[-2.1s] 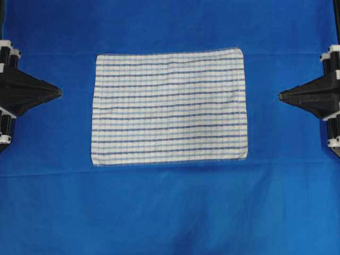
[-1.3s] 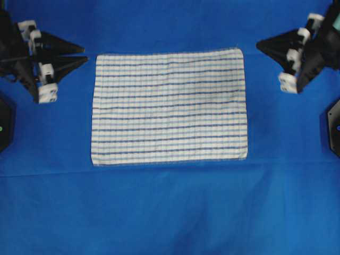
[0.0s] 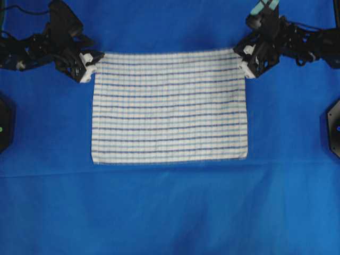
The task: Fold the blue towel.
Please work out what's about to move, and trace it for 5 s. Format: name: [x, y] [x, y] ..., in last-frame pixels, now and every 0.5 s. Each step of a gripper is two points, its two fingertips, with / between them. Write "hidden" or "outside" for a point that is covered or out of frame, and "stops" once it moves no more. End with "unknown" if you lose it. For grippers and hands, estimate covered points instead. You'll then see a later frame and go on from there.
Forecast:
blue-striped white towel: [169, 107] [170, 104] [170, 100] [170, 102] [170, 119] [170, 124] stops
robot's left gripper: [94, 44]/[104, 57] [101, 49]/[103, 52] [105, 34]/[107, 38] [106, 61]/[108, 65] [106, 115]/[106, 119] [100, 146]/[100, 150] [99, 148]/[98, 154] [102, 117]/[103, 145] [99, 92]/[105, 119] [98, 86]/[106, 110] [101, 98]/[102, 100]
robot's right gripper: [234, 53]/[245, 40] [236, 51]/[242, 43] [236, 36]/[242, 28] [236, 59]/[242, 50] [240, 113]/[243, 102] [243, 139]/[244, 128] [240, 143]/[242, 132] [236, 140]/[242, 113] [238, 108]/[250, 84] [236, 106]/[248, 84] [239, 102]/[243, 93]

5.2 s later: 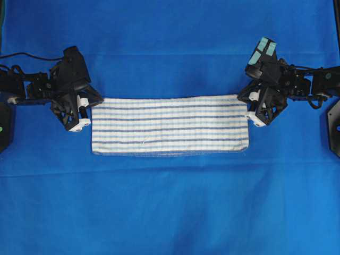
blue-striped white towel: [170, 126] [170, 111] [173, 100] [180, 90] [197, 71] [219, 90] [209, 93] [199, 96] [192, 98] [188, 98] [184, 99]
robot's left gripper: [101, 99]/[101, 102] [101, 93]/[102, 96] [94, 92]/[94, 95] [121, 125]/[121, 128] [175, 156]/[174, 159] [226, 166]/[225, 169] [228, 169]/[228, 172] [184, 163]/[184, 166] [182, 158]/[182, 172] [166, 132]/[167, 162] [129, 83]/[131, 114]
robot's right gripper: [239, 101]/[243, 93] [238, 91]/[242, 81] [246, 78]/[251, 68] [238, 41]/[245, 32] [210, 4]/outside [218, 3]/outside [209, 11]/[216, 2] [180, 16]/[186, 7] [178, 19]/[185, 9] [182, 18]/outside [216, 77]/[222, 45]

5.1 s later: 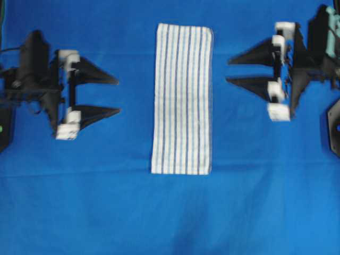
blue-striped white towel: [183, 99] [183, 99] [183, 99] [183, 99] [183, 99] [183, 99] [183, 99] [183, 98] [182, 107] [182, 121] [182, 131]
robot's left gripper: [119, 81]/[121, 112] [100, 77]/[100, 109] [130, 46]/[139, 73] [144, 17]/[161, 42] [155, 17]/[172, 39] [165, 25]/[169, 30] [167, 29]/[169, 31] [168, 21]/[170, 24] [163, 41]/[164, 44] [162, 104]/[163, 108] [159, 139]/[159, 143]
robot's right gripper: [224, 87]/[228, 55] [233, 96]/[237, 65] [224, 54]/[237, 25] [209, 39]/[226, 16] [203, 40]/[220, 20] [208, 35]/[214, 28] [207, 36]/[213, 29] [206, 28]/[212, 20] [204, 49]/[209, 40] [203, 103]/[206, 93] [206, 142]/[207, 131]

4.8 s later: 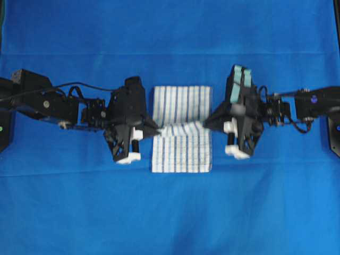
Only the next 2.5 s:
robot's left gripper: [160, 129]/[161, 133] [157, 151]/[157, 155] [158, 148]/[157, 158] [152, 140]/[151, 164] [121, 125]/[117, 153] [63, 98]/[57, 128]
robot's right gripper: [204, 131]/[205, 120] [208, 147]/[209, 136] [206, 148]/[207, 137] [205, 164]/[207, 134] [223, 154]/[221, 118] [281, 110]/[282, 72]

